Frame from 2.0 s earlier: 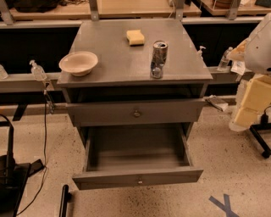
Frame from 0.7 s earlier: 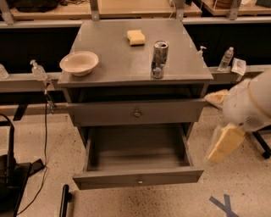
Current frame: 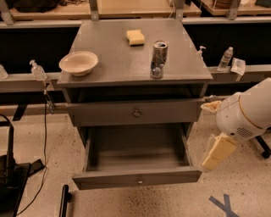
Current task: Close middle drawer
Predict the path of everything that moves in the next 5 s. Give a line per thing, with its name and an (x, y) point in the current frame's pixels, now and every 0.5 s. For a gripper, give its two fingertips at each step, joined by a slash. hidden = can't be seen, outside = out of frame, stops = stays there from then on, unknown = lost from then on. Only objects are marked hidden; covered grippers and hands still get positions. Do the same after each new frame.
robot gripper: (202, 106)/(204, 169) (185, 121)/(186, 174) (174, 132)/(176, 180) (168, 139)/(172, 184) (166, 140)/(172, 185) (164, 146)/(171, 189) (164, 147)/(172, 188) (163, 144)/(169, 184) (161, 140)/(167, 181) (159, 133)/(165, 172) (158, 129)/(163, 167)

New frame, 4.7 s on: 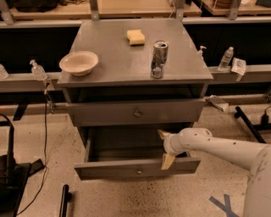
robot gripper: (158, 131)/(164, 169) (157, 129)/(163, 166) (158, 126)/(162, 164) (158, 125)/(162, 163) (160, 126)/(163, 166) (157, 143)/(160, 170) (159, 159)/(160, 171) (162, 170)/(162, 173) (162, 171)/(163, 174) (162, 170)/(163, 172) (163, 164)/(163, 167)

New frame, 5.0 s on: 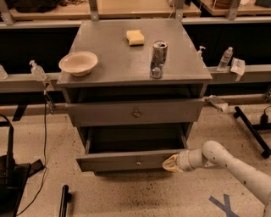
grey wooden drawer with knob: (136, 147) (136, 144) (136, 142) (136, 142) (136, 140) stops
robot gripper: (163, 164)/(163, 167) (162, 161)/(163, 163) (161, 157)/(162, 160) (159, 154)/(160, 157) (158, 151)/(158, 154) (162, 153)/(163, 156) (167, 156)/(169, 159) (171, 157)/(172, 160) (169, 155)/(170, 158) (166, 152)/(167, 154) (163, 148)/(163, 150)

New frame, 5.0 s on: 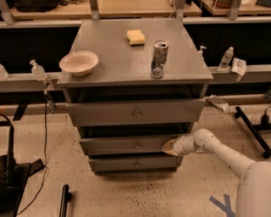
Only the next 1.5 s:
robot gripper: (163, 148)/(163, 150) (162, 150)/(163, 153) (162, 153)/(162, 156) (161, 155)/(162, 158)

